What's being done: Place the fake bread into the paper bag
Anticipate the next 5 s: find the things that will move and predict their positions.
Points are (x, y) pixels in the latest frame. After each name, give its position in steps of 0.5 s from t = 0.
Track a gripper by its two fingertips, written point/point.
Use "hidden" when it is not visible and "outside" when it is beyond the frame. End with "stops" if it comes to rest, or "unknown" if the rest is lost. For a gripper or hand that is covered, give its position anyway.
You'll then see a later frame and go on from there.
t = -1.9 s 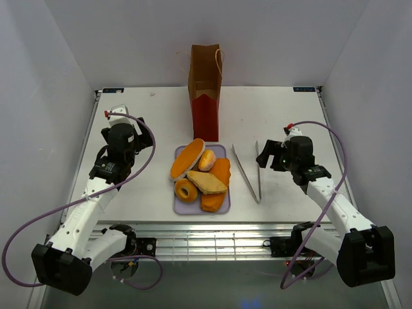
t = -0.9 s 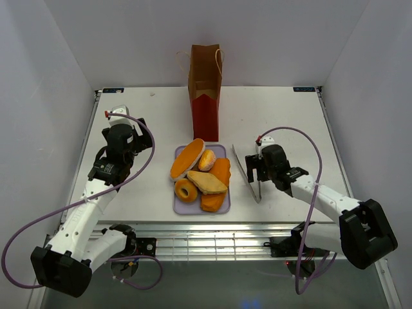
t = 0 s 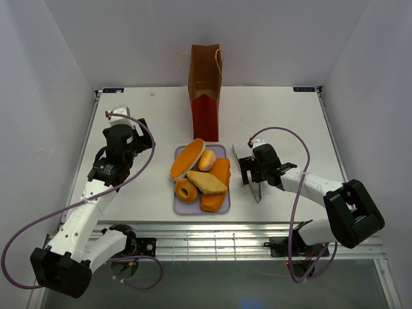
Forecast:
robot's right gripper: (243, 177)/(261, 173) (244, 178)/(263, 174) (244, 177)/(263, 174) (244, 176)/(261, 174) (245, 176)/(260, 174) (249, 171)/(264, 169) (247, 175)/(266, 173) (244, 176)/(264, 174) (246, 175)/(261, 174) (248, 176)/(260, 175) (252, 175)/(264, 175)

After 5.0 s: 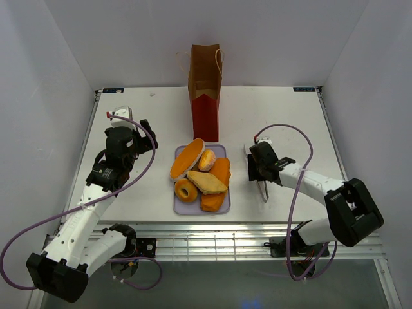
metal tongs: (258, 173) (259, 167) (260, 160) (253, 166) (245, 169) (239, 172) (242, 182) (245, 189) (246, 191) (244, 191) (242, 193)
robot's right gripper: (252, 175)/(264, 174) (254, 169)/(266, 169) (253, 163)/(265, 161) (245, 167)/(258, 163) (237, 174)/(248, 169) (231, 177)/(242, 171) (235, 188)/(245, 180) (241, 196)/(251, 188) (239, 198)/(249, 190) (237, 197)/(246, 191) (237, 197)/(242, 194)

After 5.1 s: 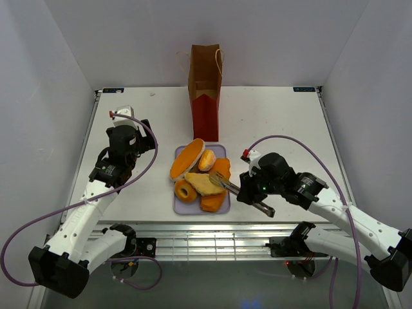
metal tongs: (242, 194) (241, 194) (240, 188) (238, 180) (235, 166) (229, 138) (236, 100) (236, 85) (235, 83) (235, 84) (230, 103)
flat yellow bread wedge: (205, 184) (205, 184) (203, 181) (201, 172) (197, 155) (190, 123) (200, 81) (204, 71) (202, 84) hidden hidden
robot's right gripper: (237, 198)/(242, 195) (237, 199)/(240, 197) (235, 191)/(238, 189) (233, 183)/(236, 182) (231, 170)/(233, 169) (223, 140)/(226, 138) (231, 101)/(234, 100) (231, 87)/(234, 86) (230, 87)/(236, 86) (231, 88)/(236, 87) (223, 110)/(229, 108)

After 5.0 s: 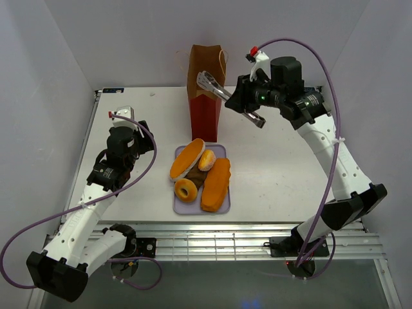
metal tongs: (231, 99) (222, 145) (220, 179) (216, 189) (216, 192) (216, 196) (214, 195) (212, 191) (208, 179) (219, 136) (225, 105)
ring-shaped bagel: (186, 191) (186, 191) (186, 191) (186, 191) (186, 191) (186, 191) (186, 191) (184, 186) (177, 169) (188, 117) hidden
robot's right gripper: (225, 104)/(231, 102) (217, 151)/(223, 147) (215, 187)/(222, 181) (213, 196)/(220, 190) (212, 202)/(219, 195) (210, 203)/(218, 196) (210, 202)/(216, 197) (210, 199)/(214, 194) (205, 187)/(210, 183) (215, 142)/(221, 139) (224, 94)/(231, 92)

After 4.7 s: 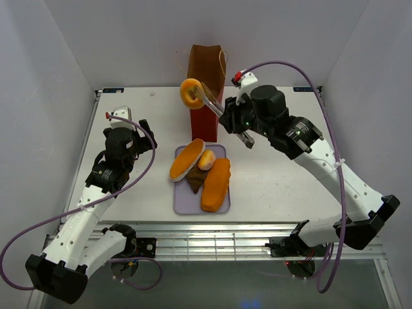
metal tongs: (223, 116) (226, 98) (229, 81) (231, 83) (235, 110) (236, 140) (236, 158) (234, 171) (229, 176) (224, 181) (223, 183)
robot's right gripper: (220, 119)/(226, 117) (222, 89)/(229, 87) (223, 79)/(237, 75) (220, 80)/(234, 76) (233, 97)/(246, 90) (228, 151)/(239, 145) (227, 170)/(237, 163) (229, 177)/(239, 172) (222, 185)/(233, 178) (215, 186)/(227, 178) (218, 187)/(229, 178)

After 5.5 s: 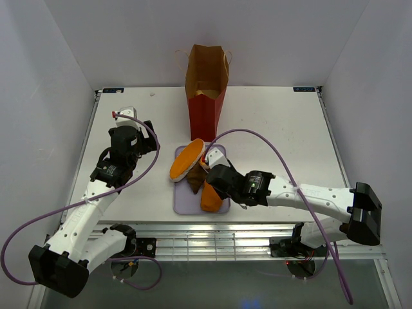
metal tongs: (224, 183) (225, 181) (226, 178) (223, 164) (217, 129) (222, 101) (223, 93) (224, 95) (229, 96) (223, 135) (221, 172)
small sugared bread roll: (207, 160) (209, 159) (209, 156) (202, 141) (190, 104) (196, 78) hidden hidden hidden hidden hidden
robot's right gripper: (220, 186)/(229, 179) (222, 182)/(229, 177) (224, 180)/(230, 175) (220, 167)/(226, 163) (214, 131)/(220, 128) (220, 98)/(226, 95) (221, 96)/(227, 94) (216, 100)/(229, 96) (223, 98)/(234, 93) (210, 150)/(219, 143) (216, 176)/(226, 171)

